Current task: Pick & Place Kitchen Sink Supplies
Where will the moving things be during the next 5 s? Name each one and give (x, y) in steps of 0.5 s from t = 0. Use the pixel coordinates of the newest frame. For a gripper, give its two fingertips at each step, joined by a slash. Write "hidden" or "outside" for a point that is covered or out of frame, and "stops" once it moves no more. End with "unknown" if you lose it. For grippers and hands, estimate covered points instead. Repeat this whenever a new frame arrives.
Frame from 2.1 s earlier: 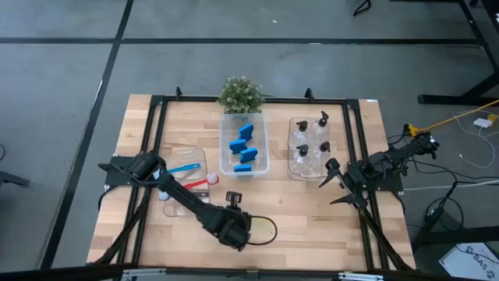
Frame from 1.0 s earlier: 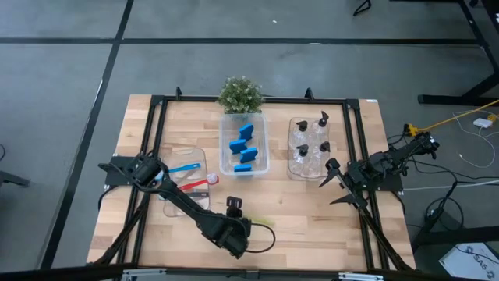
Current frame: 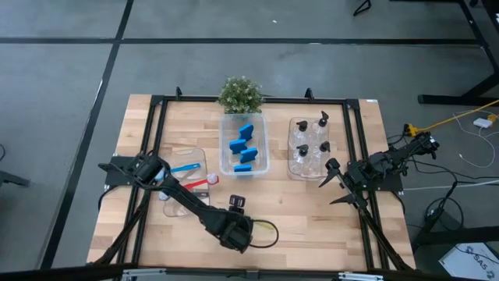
green dish brush: (253, 219) (256, 208) (259, 205) (256, 209) (250, 215) (245, 219) (243, 222) (241, 224) stops
robot's left gripper: (242, 215)/(241, 221) (246, 207)/(246, 207) (249, 202)/(249, 202) (243, 206)/(243, 207) (243, 208)/(241, 212) (243, 208)/(241, 212) (240, 212)/(238, 217) (238, 215)/(236, 219) (238, 214)/(237, 219) (237, 217)/(235, 222) (237, 219)/(235, 224)

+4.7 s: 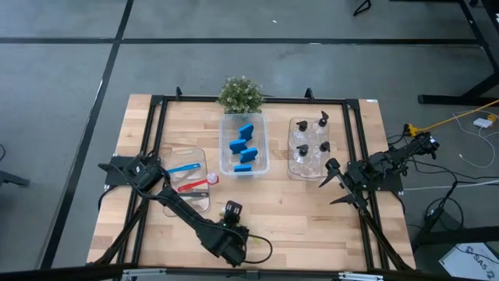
robot's left gripper: (238, 217)/(236, 222) (237, 219)/(235, 224) (238, 219)/(237, 224) (238, 226)/(241, 231) (252, 233)/(255, 237) (272, 227)/(274, 232) (256, 233)/(261, 234) (251, 240)/(256, 239) (253, 220)/(258, 220) (251, 222)/(256, 221) (243, 221)/(248, 218)

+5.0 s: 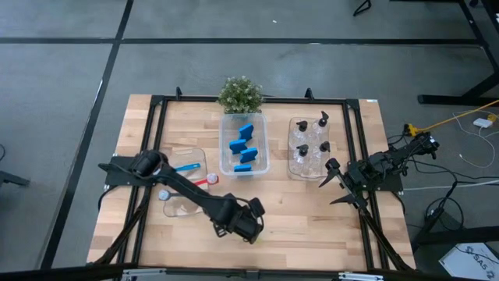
green dish brush: (243, 225) (243, 225) hidden hidden hidden (245, 226) (246, 232) (254, 229) (260, 232) stops
robot's left gripper: (243, 221)/(248, 218) (236, 228)/(241, 225) (235, 228)/(242, 221) (233, 227)/(243, 217) (233, 225)/(239, 219) (238, 221)/(239, 221) (246, 220)/(247, 220) (258, 226)/(259, 227) (267, 235)/(268, 236) (270, 235)/(270, 236) (266, 236)/(266, 237)

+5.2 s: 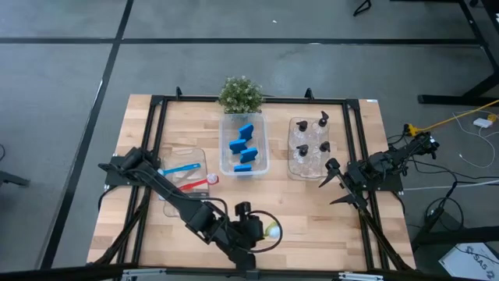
green dish brush: (260, 235) (226, 227) (205, 218) (194, 207) (190, 204) (191, 204) (192, 202) (194, 200) stops
robot's left gripper: (264, 236)/(264, 237) (232, 228)/(232, 230) (207, 219)/(207, 220) (192, 211)/(191, 212) (192, 206)/(192, 207) (198, 209)/(197, 210) (198, 205)/(197, 205) (200, 201)/(200, 202) (202, 199)/(201, 201) (203, 194)/(200, 200) (201, 191)/(199, 196)

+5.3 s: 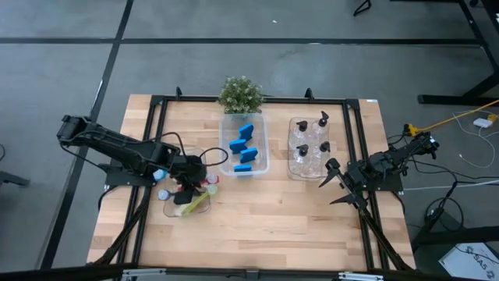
robot's left gripper: (201, 189)/(200, 194) (199, 198)/(199, 199) (200, 206)/(200, 206) (203, 211)/(203, 211) (201, 209)/(201, 209) (198, 200)/(198, 200) (201, 204)/(201, 204) (198, 183)/(198, 183) (188, 164)/(188, 164) (193, 148)/(193, 148) (192, 130)/(192, 130)

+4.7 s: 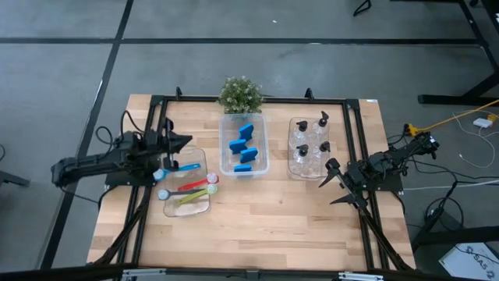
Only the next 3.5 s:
robot's left gripper: (192, 138)/(192, 138) (190, 123)/(190, 123) stops

